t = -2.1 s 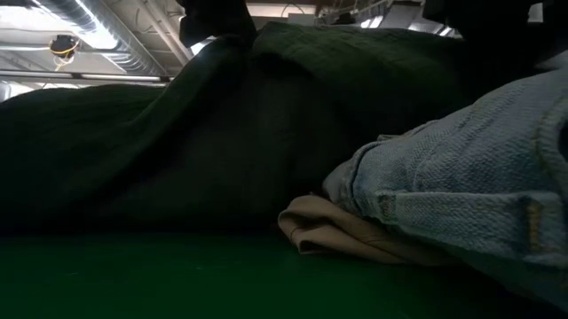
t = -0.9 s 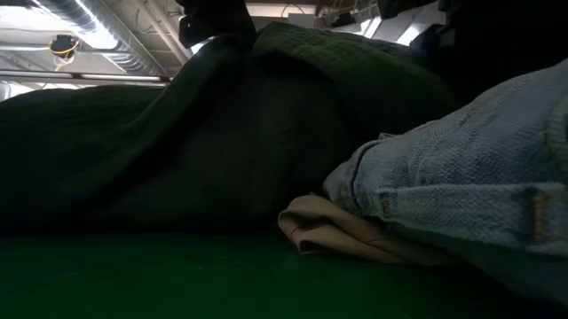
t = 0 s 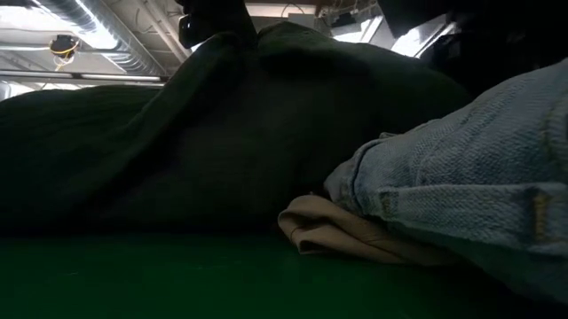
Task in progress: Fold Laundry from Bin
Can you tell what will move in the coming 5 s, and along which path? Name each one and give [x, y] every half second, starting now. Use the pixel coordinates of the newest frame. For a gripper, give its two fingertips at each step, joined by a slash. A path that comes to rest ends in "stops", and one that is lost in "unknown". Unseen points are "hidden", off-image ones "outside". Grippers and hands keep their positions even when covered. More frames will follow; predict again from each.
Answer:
dark green garment: [241, 138] [241, 137] [243, 138] [243, 137] [244, 136] [254, 136] [265, 137] [275, 137] [278, 137] [301, 132] [344, 128]
left gripper: [238, 58]/[248, 57] [238, 58]/[248, 57] [238, 58]/[248, 57] [238, 58]/[248, 57] [234, 60]/[245, 58] outside outside outside [0, 115]/[13, 106] [67, 152]/[93, 136] [146, 194]/[170, 182]
right gripper: [426, 93]/[448, 106] [426, 89]/[448, 102] [444, 93]/[466, 106] [426, 84]/[448, 97] [430, 75]/[453, 89] outside outside outside outside outside outside

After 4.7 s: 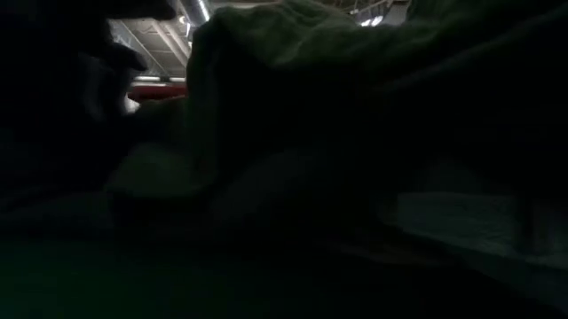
dark green garment: [315, 128] [364, 128] [358, 163] [355, 177] [358, 174] [364, 170] [360, 177] [336, 172] [284, 146] stops
left gripper: [111, 177]/[146, 155] [169, 206]/[186, 199] [99, 195]/[117, 187] [71, 193]/[89, 184] [84, 196]/[101, 188] [109, 201]/[122, 192] [96, 207]/[109, 198] [69, 204]/[84, 195] outside outside outside

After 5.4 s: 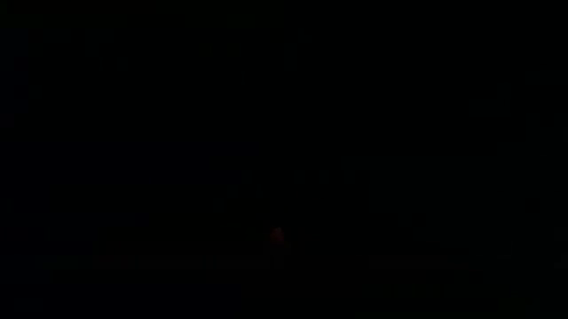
dark green garment: [284, 151] [265, 141] [260, 140] [267, 147] [276, 156] [284, 164] stops
left gripper: outside outside [0, 120]/[9, 120] [5, 133]/[17, 132] [16, 133]/[35, 131] [26, 119]/[51, 119] [25, 108]/[51, 113] [22, 102]/[39, 103] [20, 100]/[32, 98] stops

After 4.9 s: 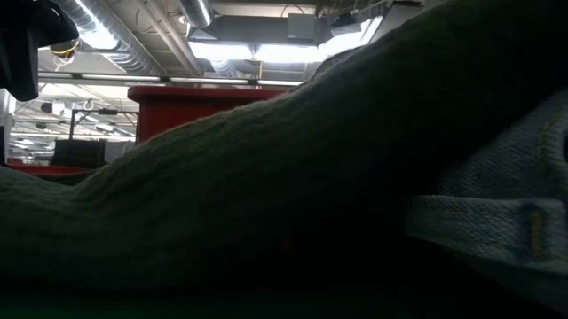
left gripper: [20, 100]/[33, 98] [21, 100]/[33, 97] [21, 99]/[34, 97] [21, 99]/[34, 97] [16, 93]/[39, 97] [8, 82]/[48, 97] [9, 79]/[50, 97] [25, 83]/[61, 98] [91, 104]/[100, 102] [90, 92]/[100, 89] [53, 33]/[62, 31]

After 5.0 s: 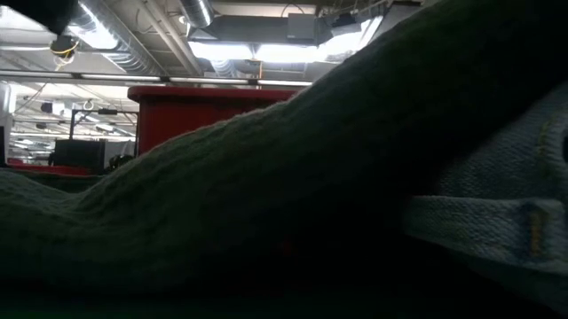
dark green garment: [284, 164] [284, 164] [284, 164] [291, 167] [297, 170] [318, 154] [338, 138] [364, 121] [390, 105] stops

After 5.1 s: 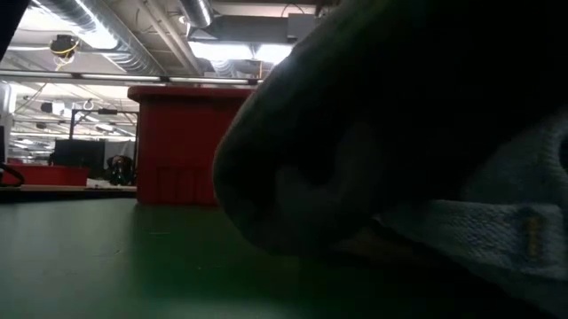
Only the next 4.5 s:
dark green garment: [390, 106] [390, 106] [390, 106] [390, 105] [393, 100] [398, 94] stops
left gripper: outside outside outside outside outside [160, 156]/[178, 155] [157, 178]/[176, 168] [188, 167]/[206, 139] [218, 155]/[236, 111] [232, 155]/[252, 95]

